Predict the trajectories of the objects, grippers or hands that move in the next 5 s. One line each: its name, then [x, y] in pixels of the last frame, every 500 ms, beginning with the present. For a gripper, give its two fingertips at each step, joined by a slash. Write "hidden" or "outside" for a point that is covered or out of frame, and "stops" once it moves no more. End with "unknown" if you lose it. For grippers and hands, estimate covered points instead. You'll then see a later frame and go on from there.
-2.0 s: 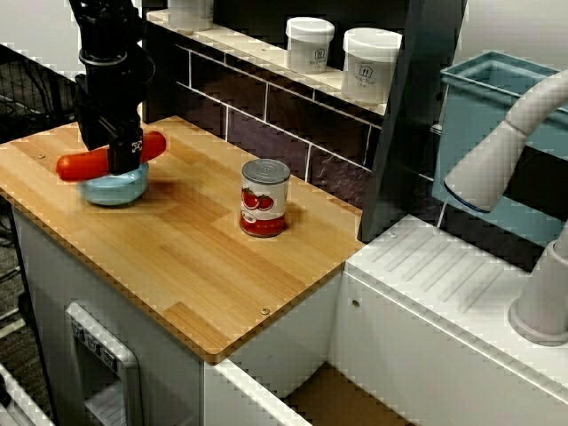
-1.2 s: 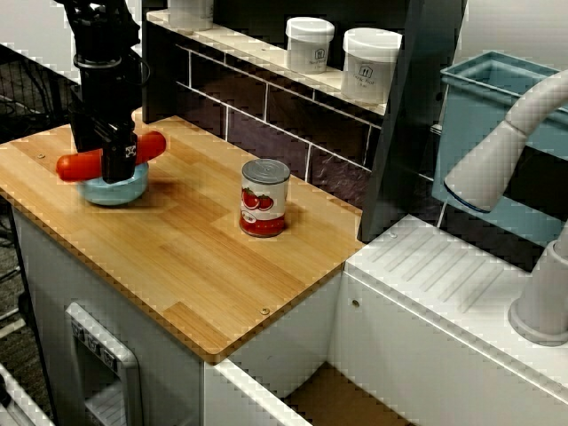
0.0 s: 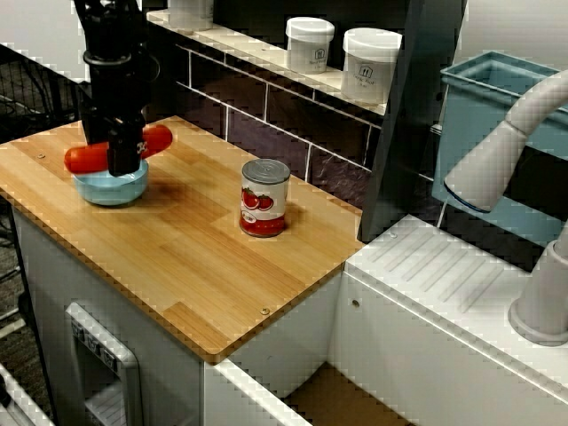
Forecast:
red toy sausage: [119, 152] [99, 128] [91, 132] [92, 133] [100, 133] [105, 132] [98, 133] stops
black robot gripper: [103, 155]/[122, 173] [84, 133]/[102, 149] [76, 136]/[93, 152] [75, 136]/[94, 152] [77, 135]/[100, 148] [78, 129]/[103, 142] [67, 110]/[91, 122] [62, 119]/[89, 132] [59, 140]/[88, 155] [58, 159]/[90, 174] [62, 179]/[96, 191]

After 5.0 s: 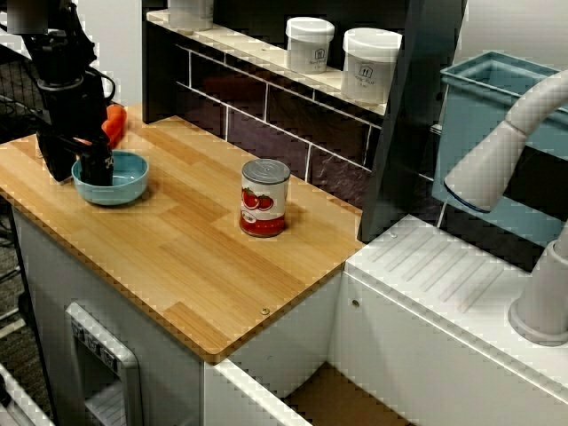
light blue bowl: [111, 178] [106, 181] [105, 161] [124, 160] [144, 160] [161, 179] [177, 210] [194, 241] [203, 260] stops
black robot gripper: [62, 179]/[96, 191] [74, 182]/[90, 188] [74, 158]/[88, 164] [94, 155]/[108, 162] [114, 152]/[128, 160] [129, 165]/[146, 178] [141, 189]/[162, 208] [153, 212]/[179, 238] [164, 215]/[193, 243] [172, 185]/[203, 211] [211, 154]/[243, 180]

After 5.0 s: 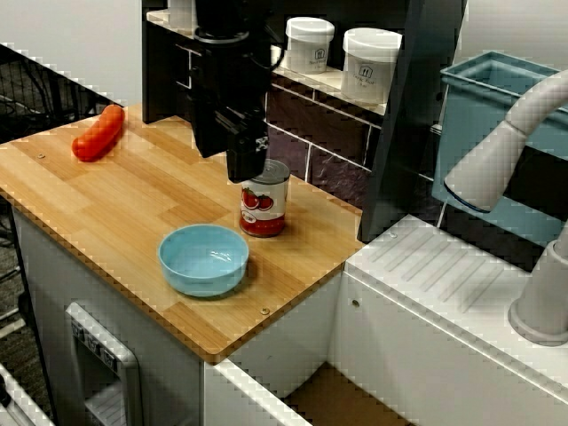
tomato can: [264, 198] [264, 198] [264, 198] [264, 198] [264, 197] [261, 196] [240, 184] [220, 175] [201, 161] [181, 150] [154, 140]
black robot gripper: [211, 154]/[243, 180] [241, 176]/[275, 205] [283, 202]/[320, 232] [307, 227]/[339, 252] [310, 231]/[324, 240] [292, 225]/[303, 229] [266, 209]/[276, 211] [243, 187]/[252, 188] [222, 158]/[232, 159] [201, 146]/[211, 146] [172, 144]/[181, 143]

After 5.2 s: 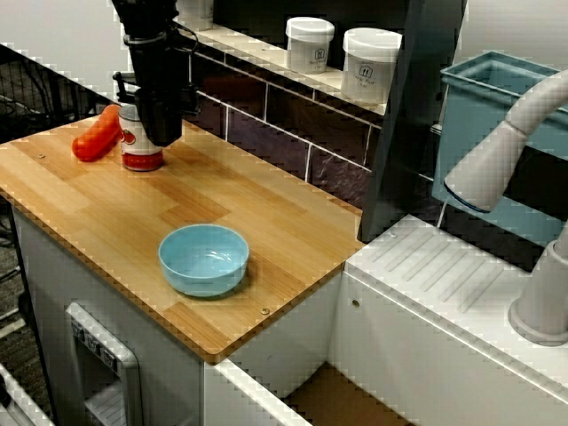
black robot gripper: [159, 144]/[169, 143] [148, 127]/[157, 126] [140, 113]/[150, 112] [129, 94]/[139, 93] [119, 76]/[132, 75] [111, 64]/[135, 63] [102, 66]/[139, 65] [109, 78]/[147, 78] [118, 88]/[156, 89] [124, 103]/[162, 105] [122, 115]/[162, 118]

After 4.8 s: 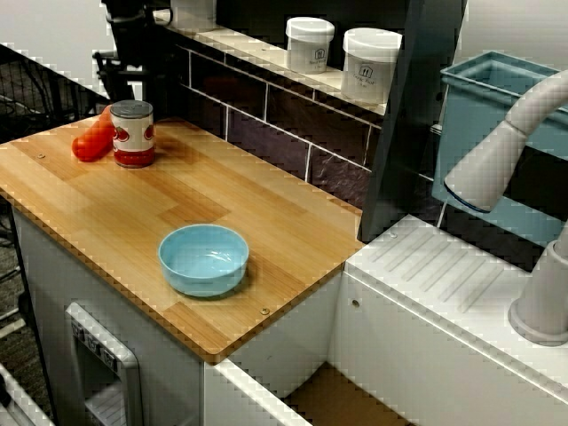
tomato can: [133, 134] [131, 136] [122, 148] [108, 162] [94, 175] [90, 178] stops
black robot gripper: [123, 110]/[162, 113] [120, 123]/[161, 126] [110, 128]/[153, 132] [96, 141]/[140, 146] [82, 154]/[127, 161] [79, 153]/[124, 159] [69, 139]/[112, 144] [58, 122]/[97, 126] [39, 117]/[75, 123] [10, 130]/[43, 143] [6, 154]/[35, 174]

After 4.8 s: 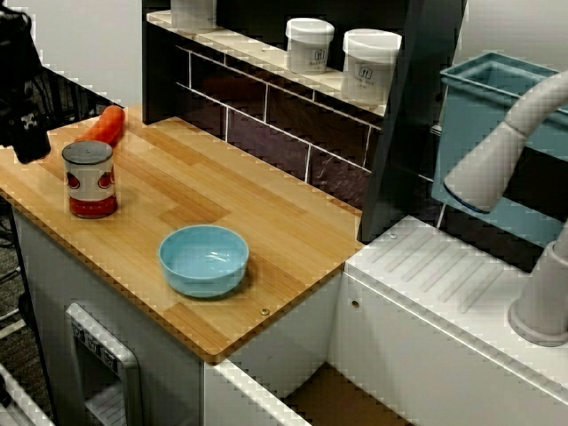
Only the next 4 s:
tomato can: [90, 178] [90, 178] [98, 178] [118, 178] [146, 178] [169, 177] stops
black robot gripper: [0, 143]/[30, 162] [15, 171]/[42, 191] [40, 189]/[65, 211] [78, 193]/[102, 213] [106, 193]/[131, 212] [119, 188]/[145, 205] [94, 171]/[120, 185] [88, 159]/[118, 172] [83, 146]/[115, 158]

